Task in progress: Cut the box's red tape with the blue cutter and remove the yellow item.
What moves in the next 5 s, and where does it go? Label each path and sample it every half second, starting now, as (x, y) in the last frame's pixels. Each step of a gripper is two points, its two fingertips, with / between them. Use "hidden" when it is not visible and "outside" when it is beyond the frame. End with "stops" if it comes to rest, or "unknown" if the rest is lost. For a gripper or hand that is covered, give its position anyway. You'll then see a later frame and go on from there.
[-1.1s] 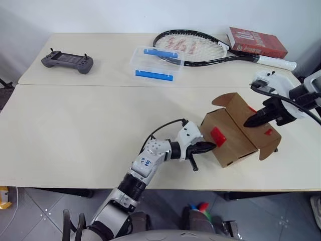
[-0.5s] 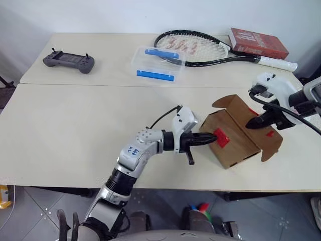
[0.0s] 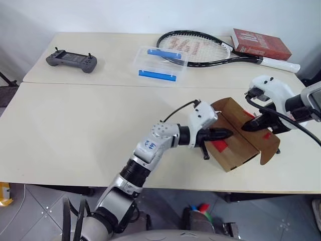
cardboard box with red tape: (241, 135) (244, 135) (235, 139) (220, 137) (216, 137) (213, 138) (210, 138) (209, 137) (211, 137) (204, 137) (198, 137)
yellow and white plush toy: hidden (225, 138) (217, 137) (202, 143) (192, 145) (191, 144) (189, 144) (188, 143) (185, 138) (150, 115) (115, 92)
left gripper: (233, 134)/(232, 132) (226, 142)/(225, 140) (206, 141)/(205, 140) (186, 140)/(184, 137) (178, 137)/(171, 129) (115, 150)/(106, 137) (89, 155)/(81, 138) (190, 139)/(191, 118) (186, 146)/(188, 130) (150, 119)/(149, 109) (115, 93)/(110, 87)
right gripper: (241, 129)/(243, 127) (257, 125)/(258, 123) (256, 137)/(257, 134) (234, 137)/(236, 135) (229, 138)/(231, 136) (250, 146)/(255, 127) (271, 154)/(278, 122) (286, 165)/(294, 133) (278, 171)/(289, 138) (269, 165)/(279, 134) (260, 159)/(269, 129)

